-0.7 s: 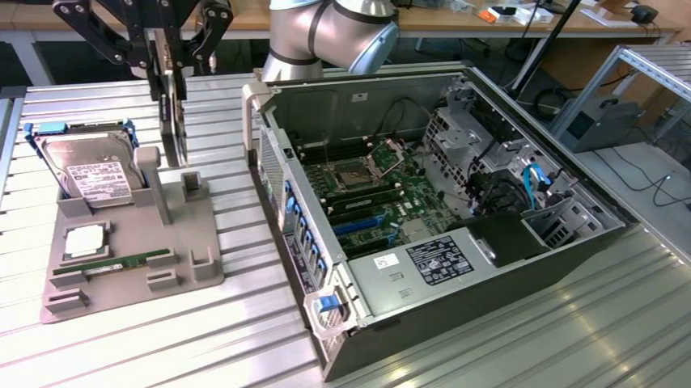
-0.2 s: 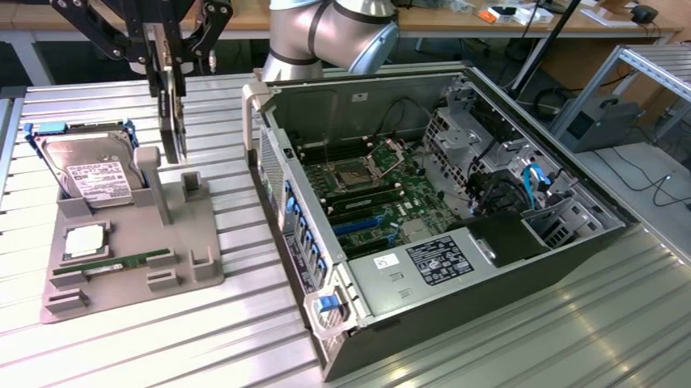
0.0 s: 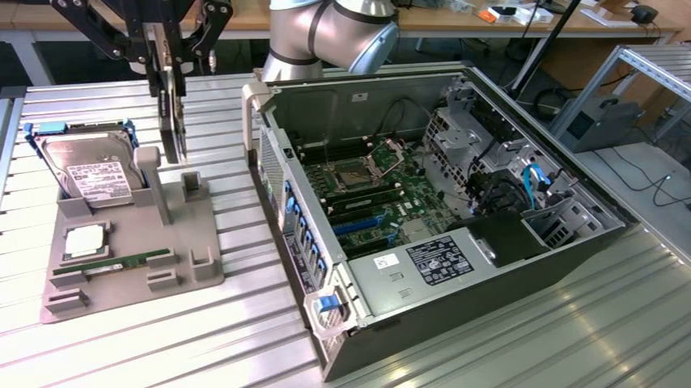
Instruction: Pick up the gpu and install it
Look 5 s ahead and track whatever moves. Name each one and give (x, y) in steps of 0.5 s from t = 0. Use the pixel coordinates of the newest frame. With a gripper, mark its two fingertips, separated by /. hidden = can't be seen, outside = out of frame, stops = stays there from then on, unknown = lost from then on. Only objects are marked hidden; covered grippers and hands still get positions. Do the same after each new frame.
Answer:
black graphics card: (171, 111) (171, 110) (178, 109) (197, 107) (213, 105) (230, 103) (247, 101) (258, 100) (270, 100) (280, 99) (290, 99)
gripper: (181, 89)/(163, 90) (181, 88)/(163, 89) (192, 87)/(174, 88) (208, 86)/(191, 87) (224, 85)/(207, 86) (240, 84)/(224, 84) (254, 83)/(239, 83) (269, 82)/(254, 82) (279, 81)/(264, 82) (289, 80)/(274, 81) (296, 80)/(282, 80)

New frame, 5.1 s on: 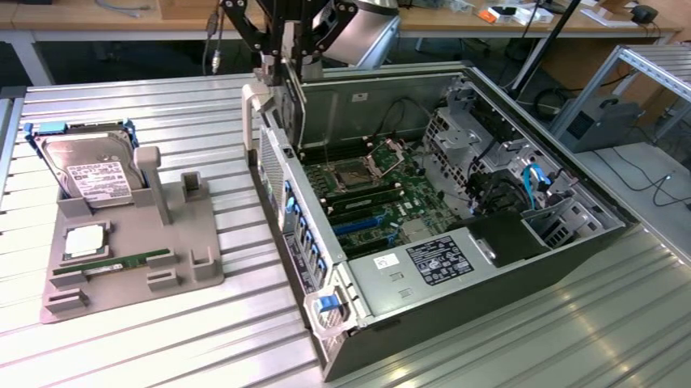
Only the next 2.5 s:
black graphics card: (292, 99) (301, 99) (310, 98) (319, 98) (327, 98) (334, 98)
gripper: (299, 80)/(284, 80) (309, 79)/(295, 80) (315, 79)/(301, 80) (323, 80)/(309, 81) (331, 81)/(317, 81) (338, 80)/(325, 81)

